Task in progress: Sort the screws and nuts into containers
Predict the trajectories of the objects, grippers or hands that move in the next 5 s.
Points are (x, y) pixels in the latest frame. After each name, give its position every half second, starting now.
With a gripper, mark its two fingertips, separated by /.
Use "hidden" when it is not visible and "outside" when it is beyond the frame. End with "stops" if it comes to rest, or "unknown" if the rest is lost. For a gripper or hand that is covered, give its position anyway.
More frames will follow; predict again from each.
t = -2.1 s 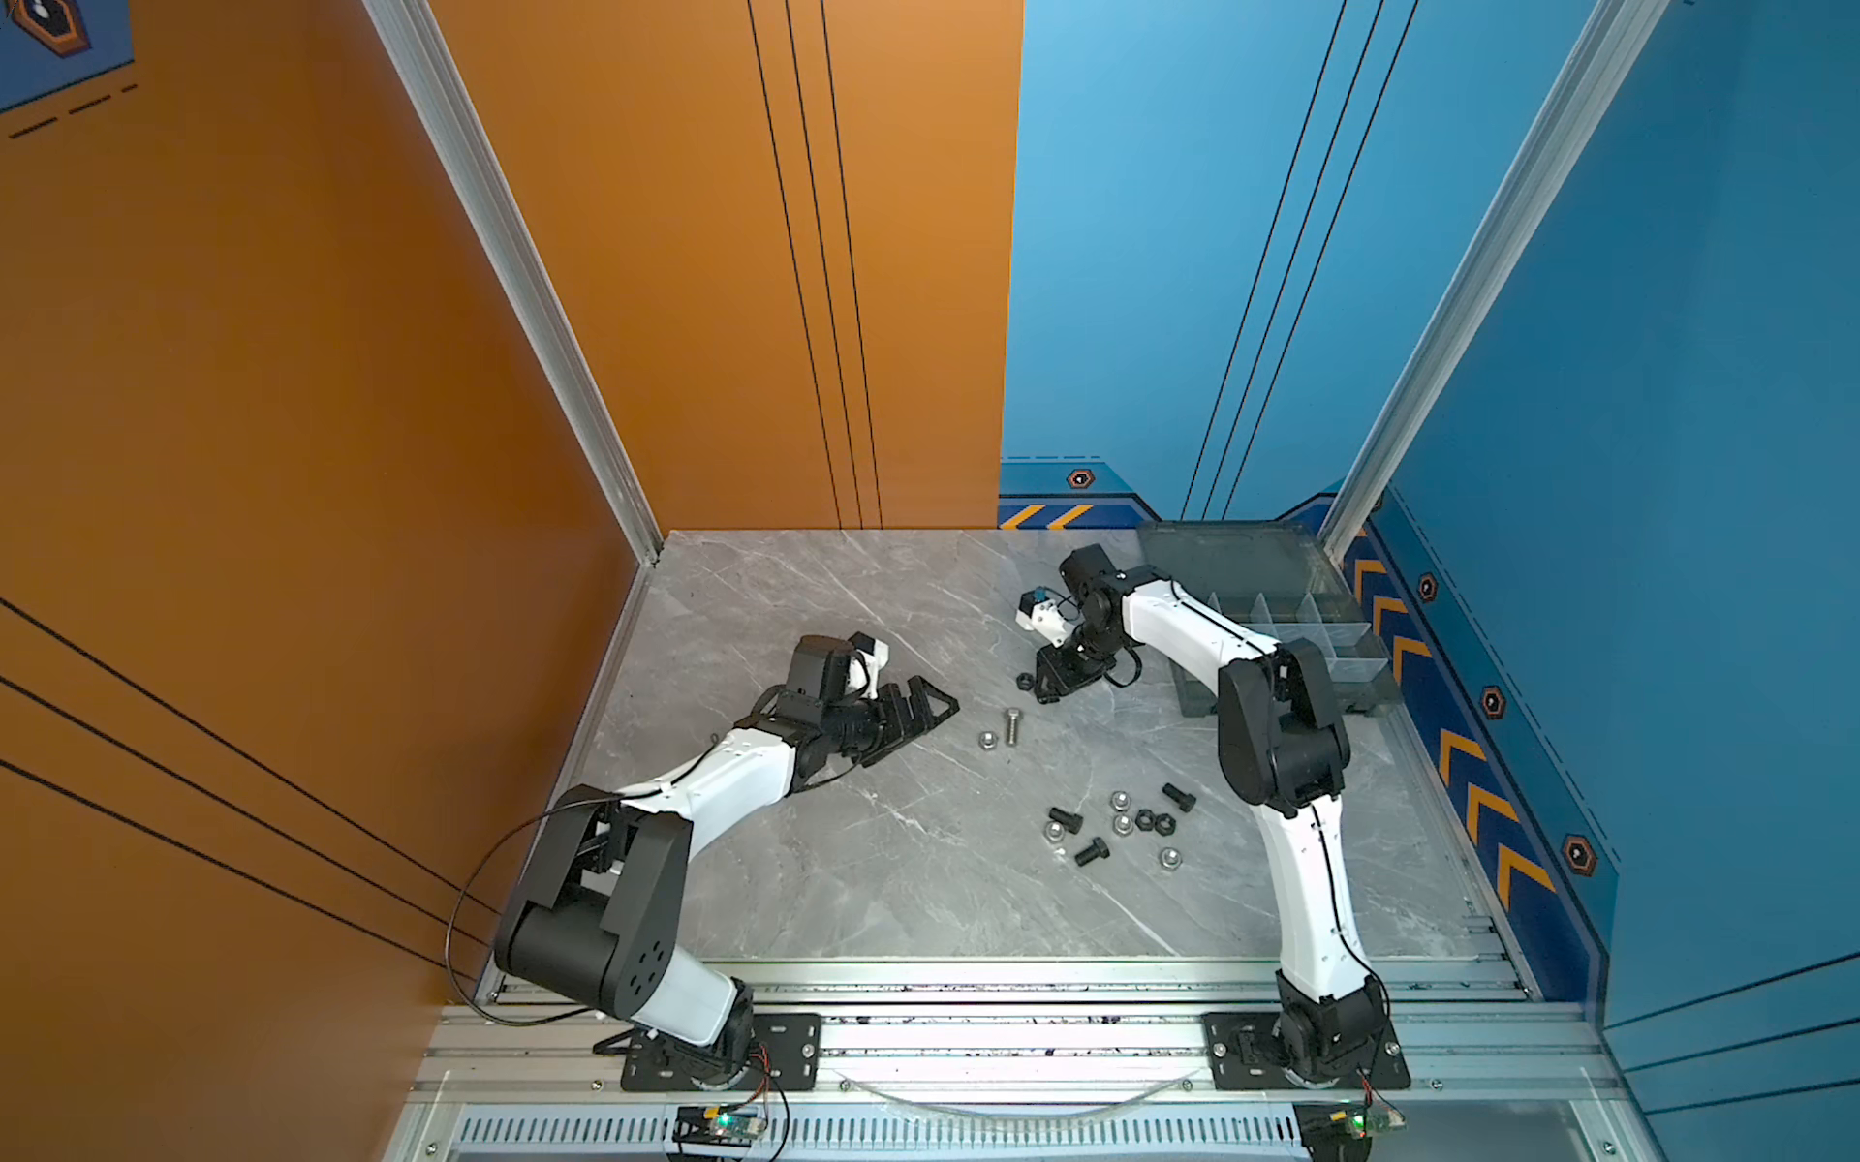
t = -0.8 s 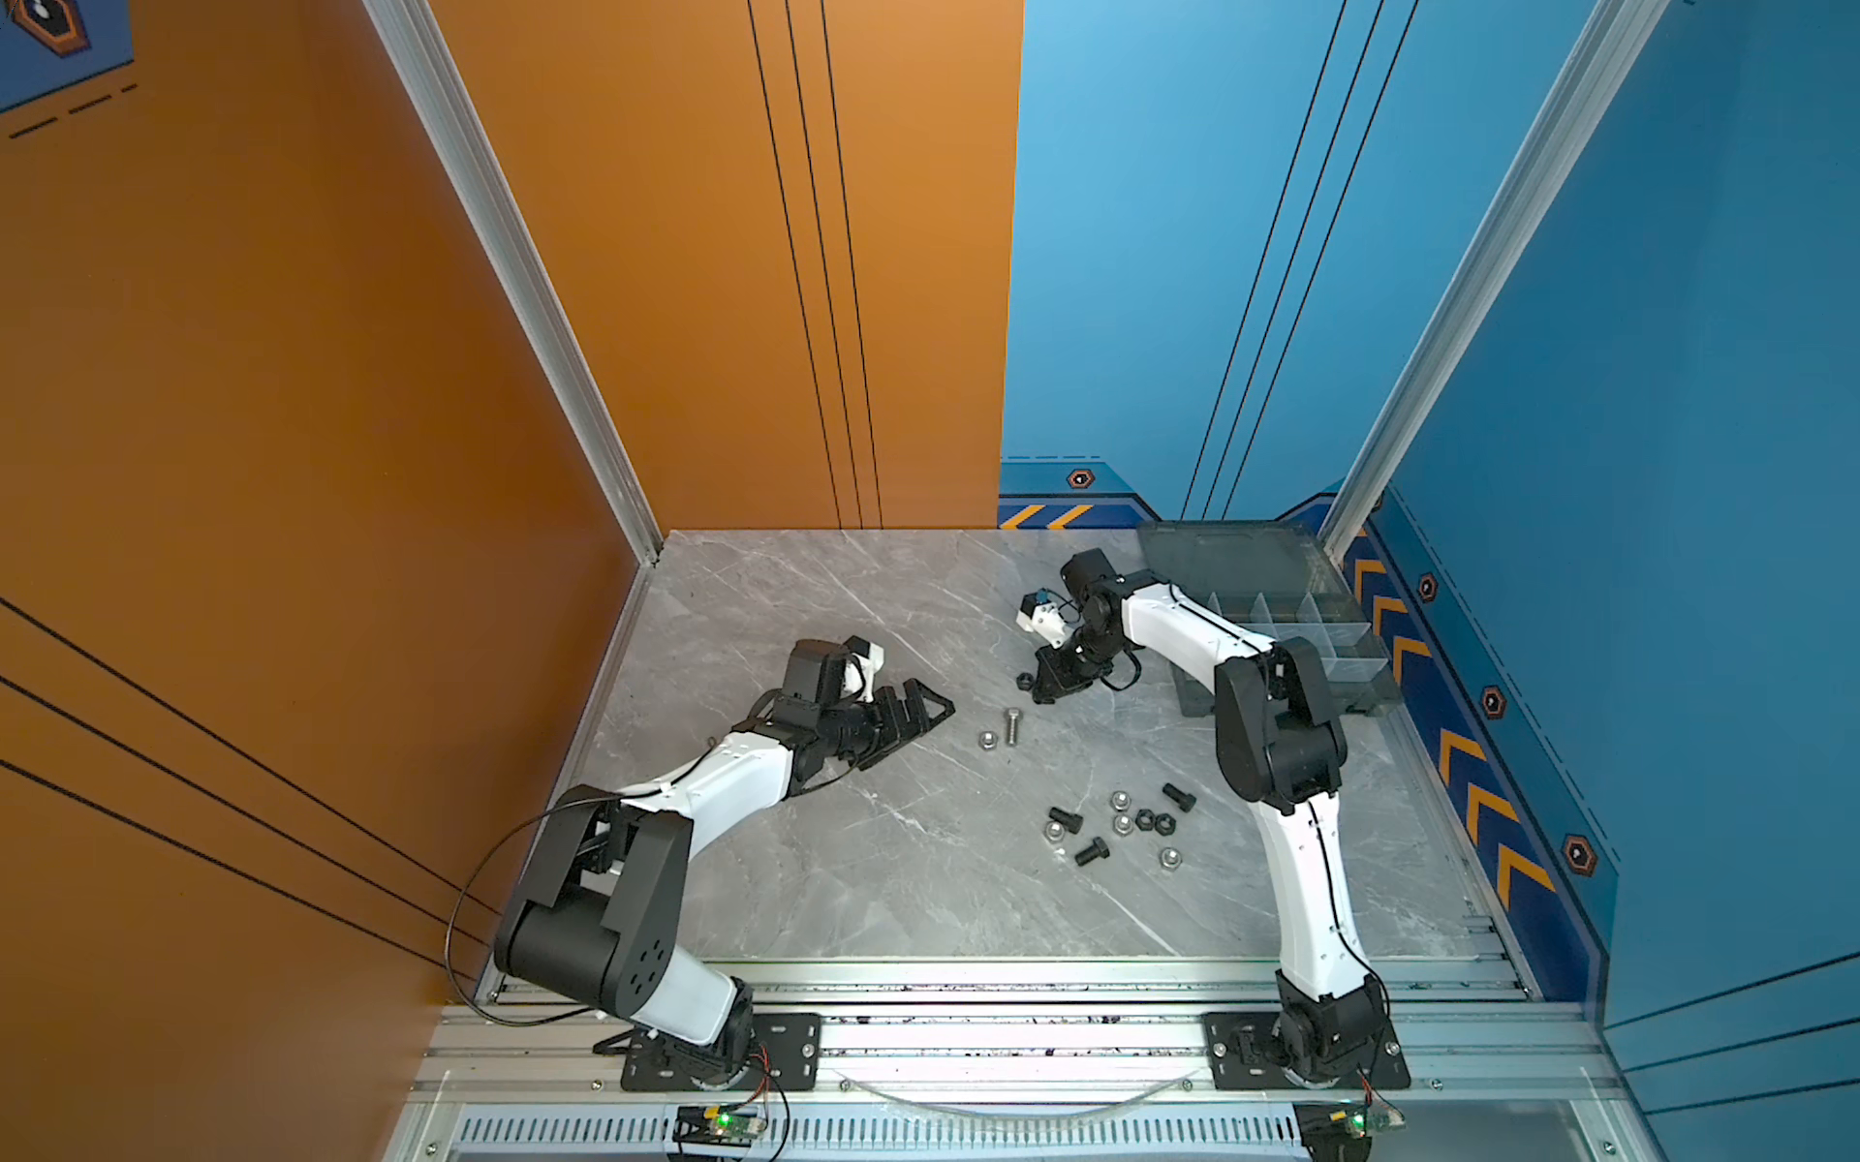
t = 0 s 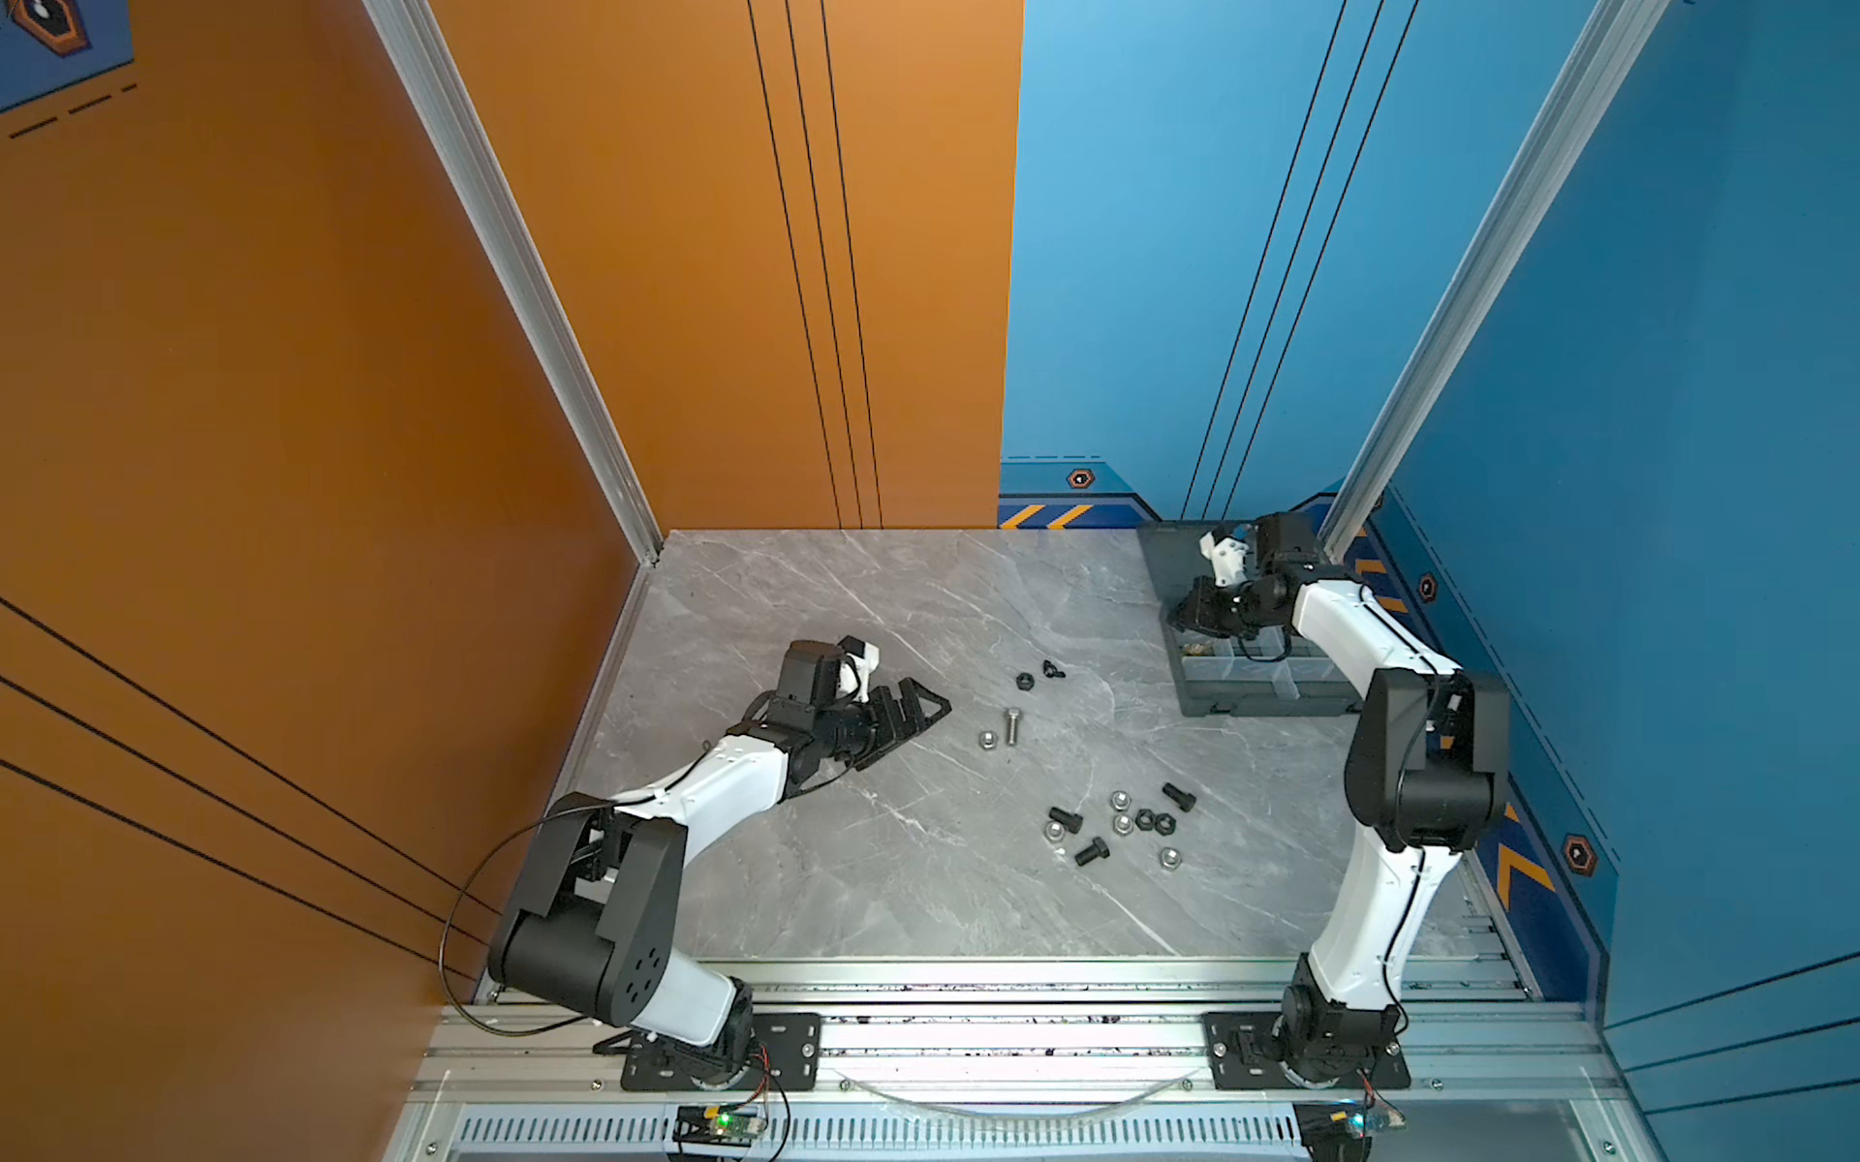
black wing nut: (1177, 622) (1244, 619) (1250, 631) (1251, 639) (1248, 645) (1247, 648) hidden hidden hidden hidden hidden
robot's right gripper: (1173, 616)/(1175, 616) (1250, 612)/(1252, 614) (1264, 623)/(1267, 624) (1257, 635)/(1262, 638) (1248, 626)/(1265, 635) (1134, 599)/(1152, 600) (1061, 645)/(1080, 641) (1047, 657)/(1066, 652) (1041, 664)/(1059, 659) stops

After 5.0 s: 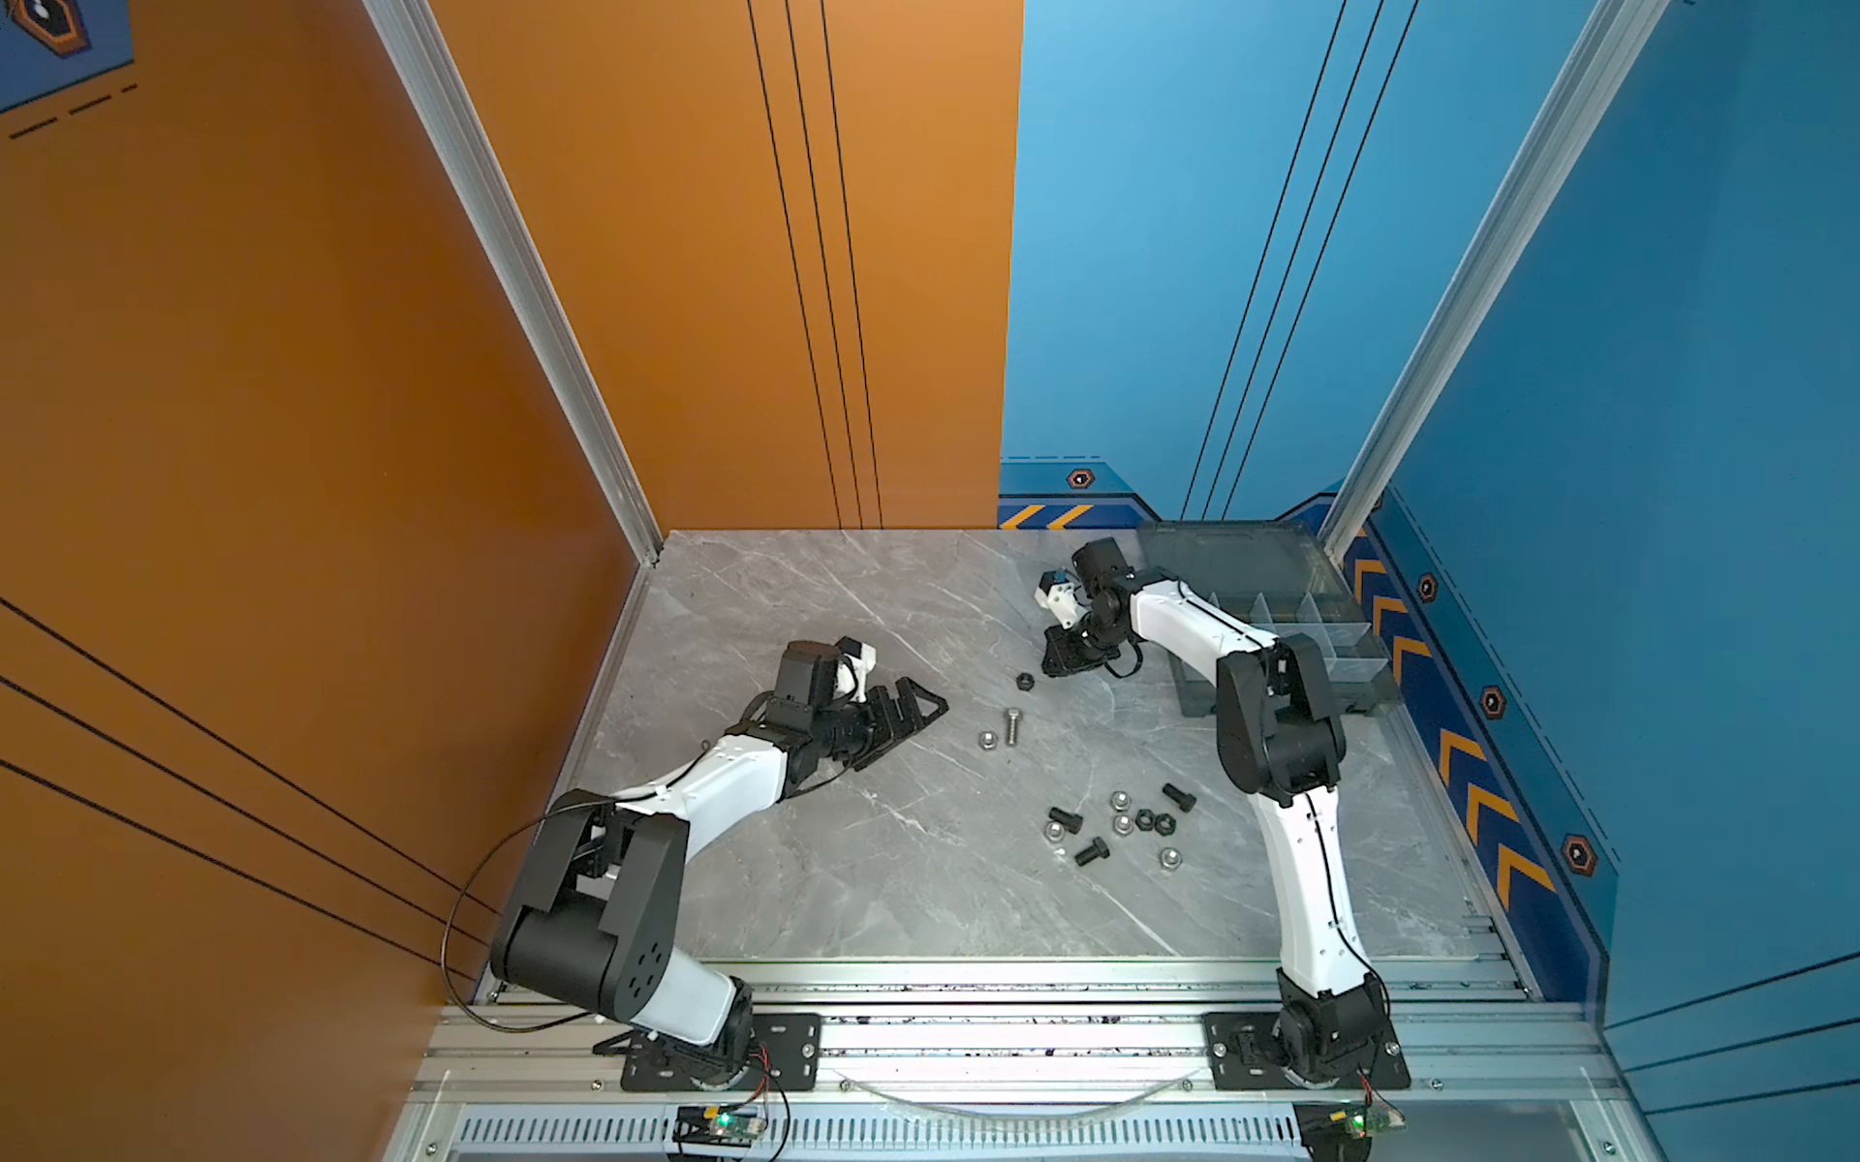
black wing nut: (1052, 671) (1065, 662) (1093, 648) (1190, 612) (1255, 622) (1247, 636) (1253, 648) (1253, 651) hidden (1253, 651) (1253, 651)
robot's right gripper: (1045, 670)/(1054, 668) (1052, 664)/(1053, 664) (1087, 639)/(1088, 639) (1195, 605)/(1196, 605) (1264, 614)/(1265, 615) (1256, 631)/(1257, 631) (1249, 636)/(1258, 640) (1248, 614)/(1269, 624) (1186, 680)/(1214, 691) (1137, 757)/(1167, 764) (1118, 758)/(1150, 766)

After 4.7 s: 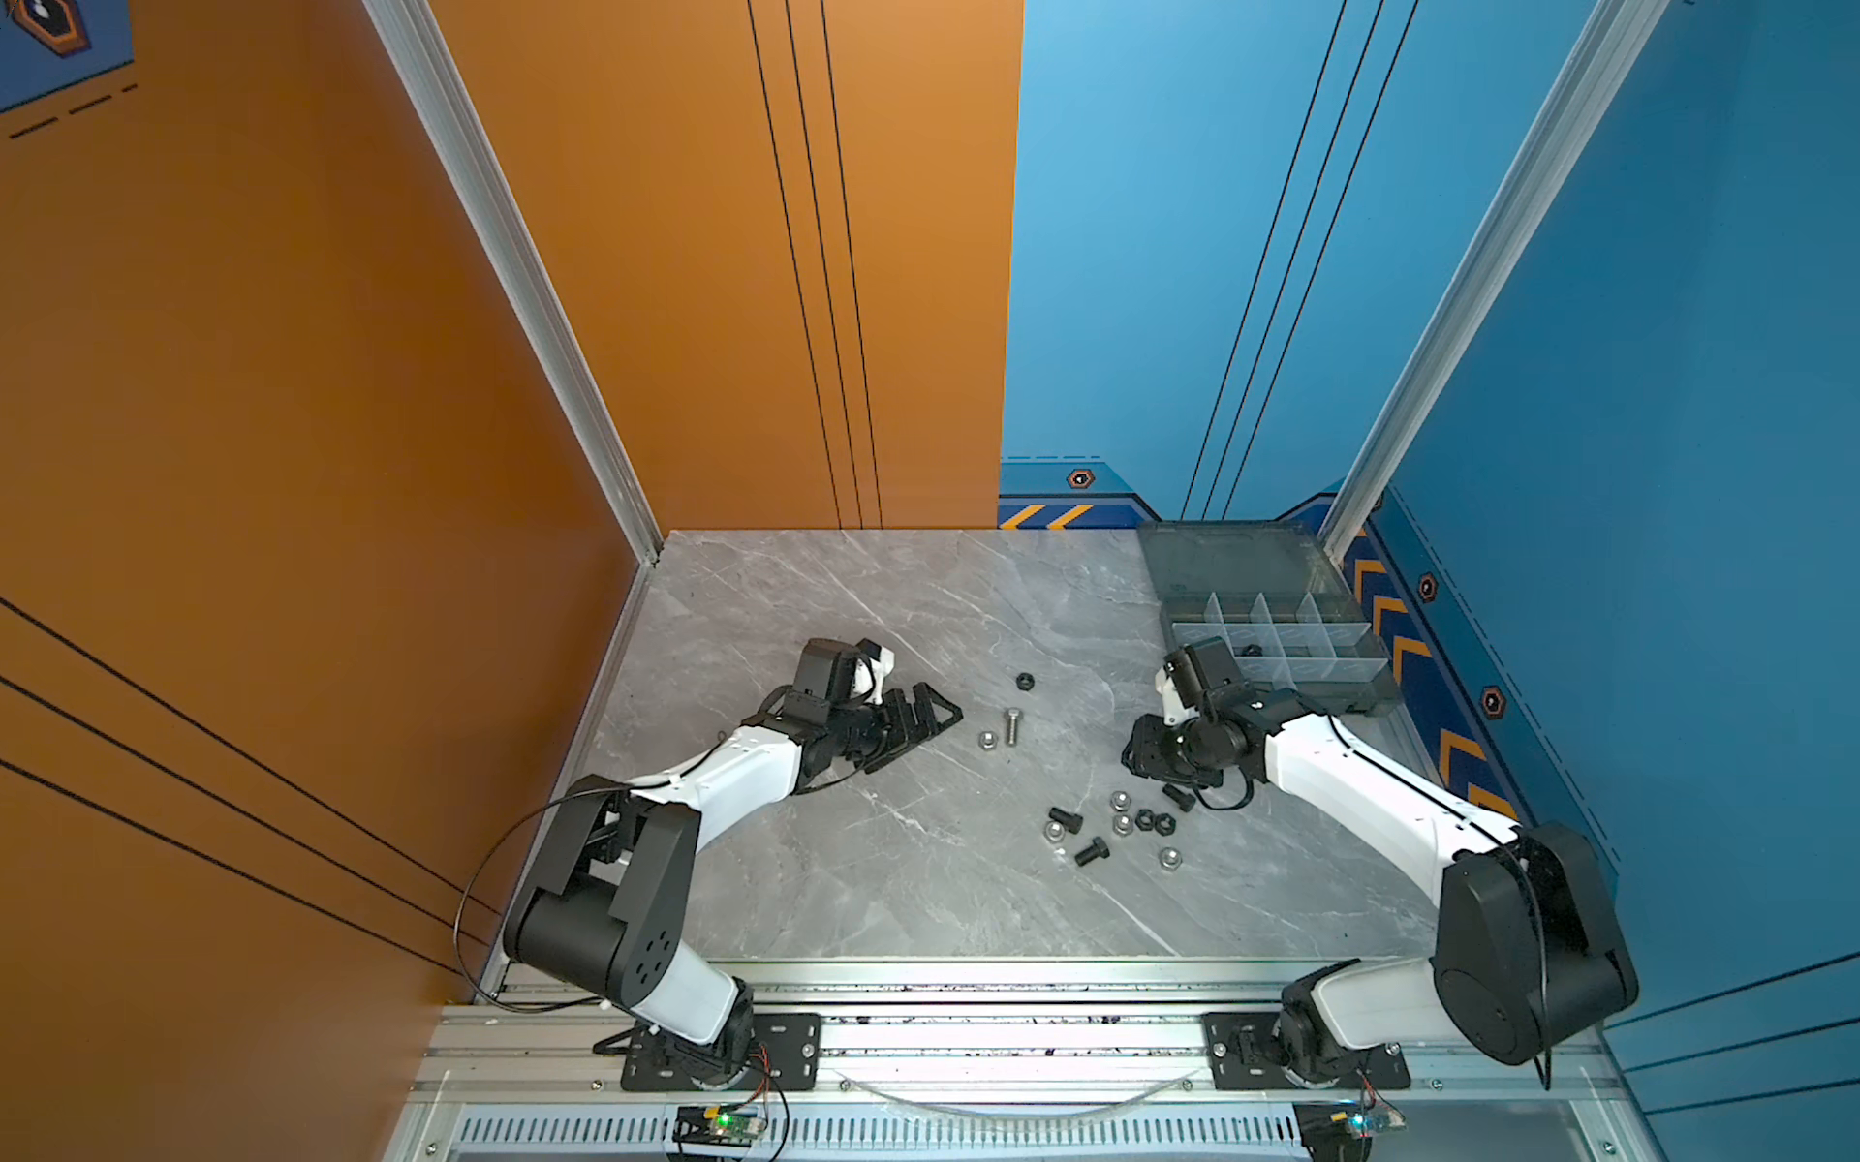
black hex nut: (1165, 822) (1165, 822) (1165, 822) (1165, 822) (1165, 822) (1164, 824) (1160, 825) (1160, 821) (1228, 707) (1298, 630) (1305, 629)
robot's right gripper: (1124, 760)/(1155, 767) (1112, 752)/(1144, 760) (1124, 772)/(1157, 777) (1149, 811)/(1183, 816) (1164, 828)/(1196, 833) (1158, 830)/(1189, 835) (1155, 833)/(1183, 837) (1161, 829)/(1169, 831) (1209, 704)/(1216, 708) (1310, 625)/(1317, 629) (1307, 626)/(1313, 630)

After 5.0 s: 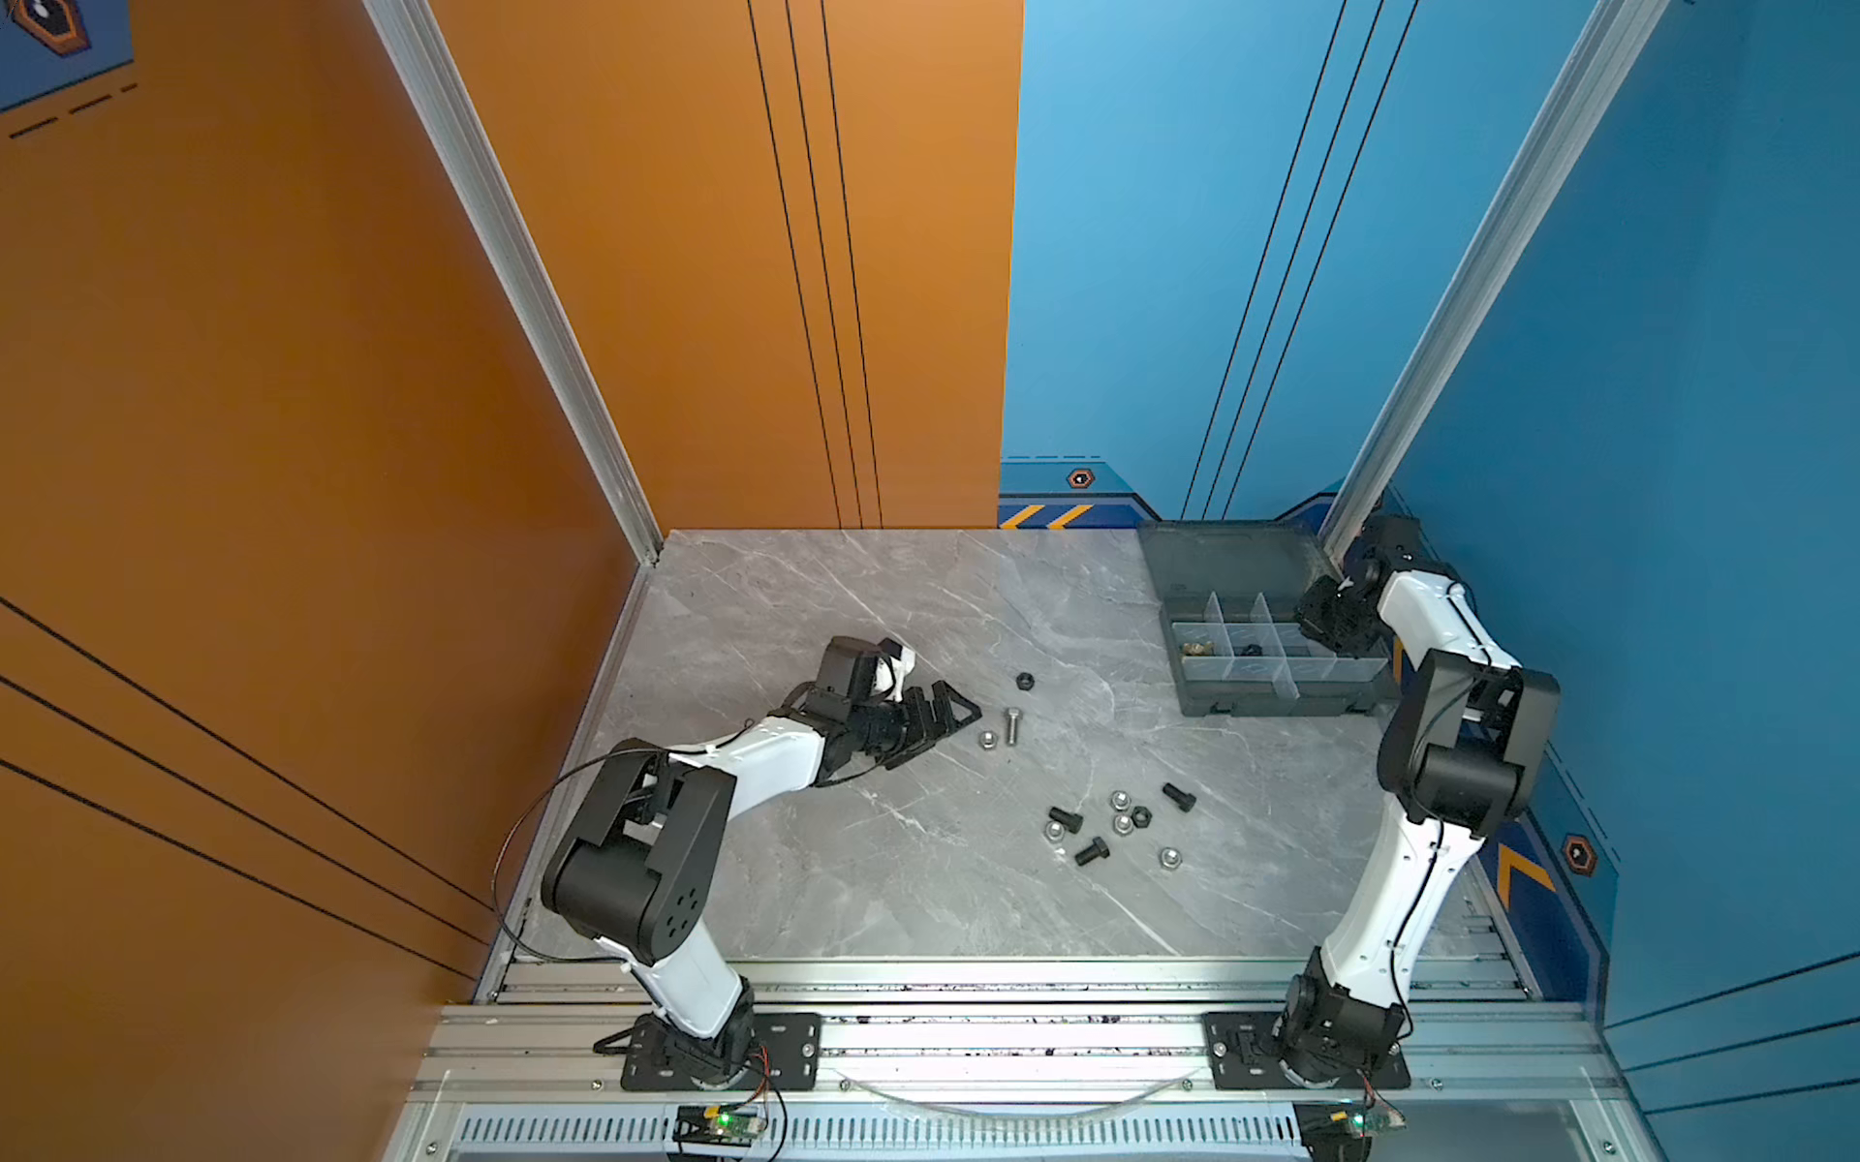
robot's right gripper: (1306, 629)/(1312, 633) (1301, 634)/(1316, 646) (1303, 609)/(1325, 628) (1168, 709)/(1196, 719) (1152, 812)/(1183, 816) (1152, 832)/(1185, 832) (1141, 840)/(1173, 839) (1136, 838)/(1169, 837) (1125, 822)/(1156, 821) stops

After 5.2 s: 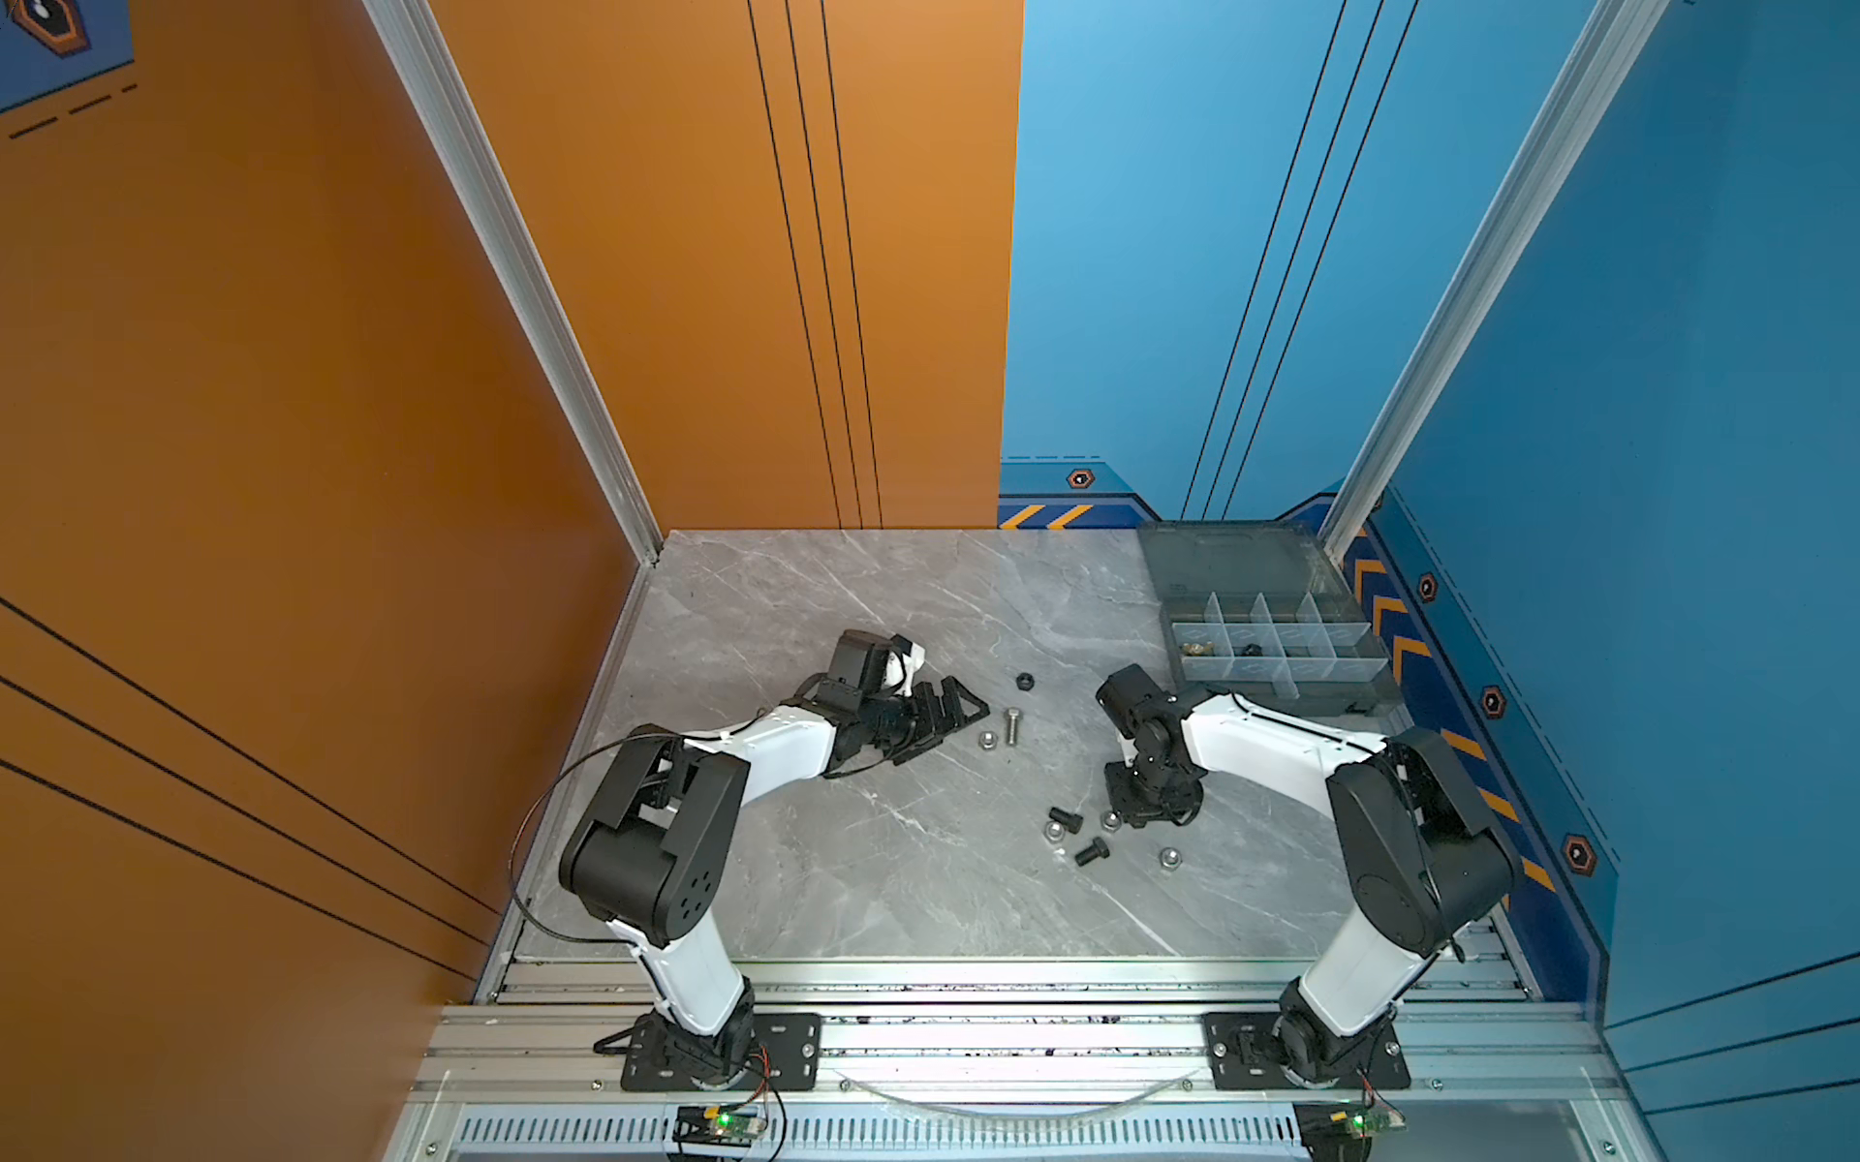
black hex nut: (1125, 813) (1128, 813) (1203, 737) (1278, 661) (1316, 634) (1317, 641) hidden hidden hidden hidden hidden
robot's right gripper: (1128, 820)/(1147, 818) (1130, 818)/(1147, 817) (1173, 745)/(1189, 748) (1280, 641)/(1295, 650) (1323, 625)/(1336, 635) (1310, 635)/(1323, 645) (1308, 633)/(1325, 645) (1293, 619)/(1314, 633) (1148, 602)/(1174, 608) (1053, 661)/(1080, 665) (1027, 665)/(1055, 668)

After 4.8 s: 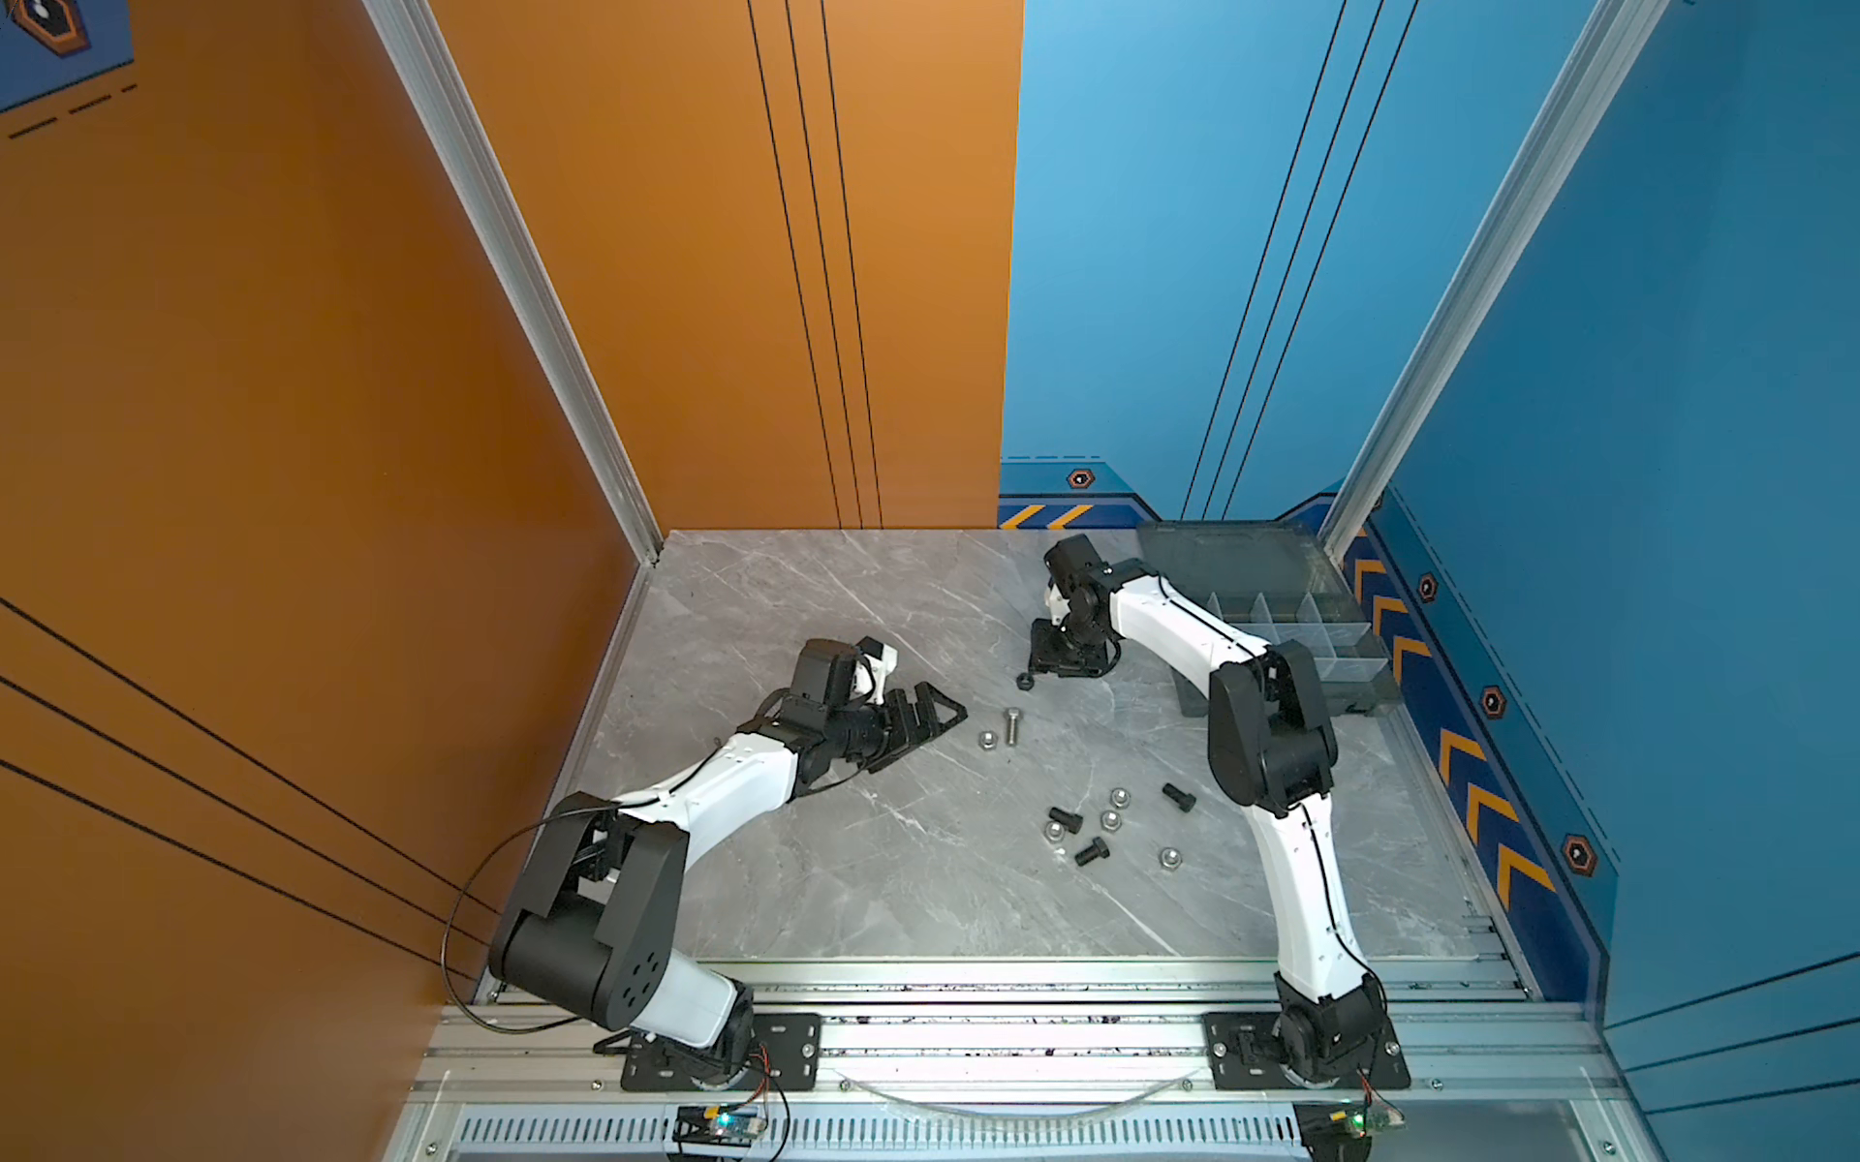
black hex nut: (1023, 683) (1023, 683) (1023, 683) (1022, 683) (1021, 682) (1047, 667) (1148, 637) (1254, 622) (1280, 624) (1297, 628) (1299, 637)
robot's right gripper: (1031, 670)/(1059, 673) (1018, 669)/(1047, 671) (1012, 675)/(1040, 677) (1010, 682)/(1035, 679) (1020, 682)/(1033, 679) (1028, 681)/(1041, 679) (1146, 618)/(1159, 621) (1271, 618)/(1284, 625) (1289, 615)/(1302, 623) (1296, 628)/(1309, 635) (1297, 634)/(1309, 641)

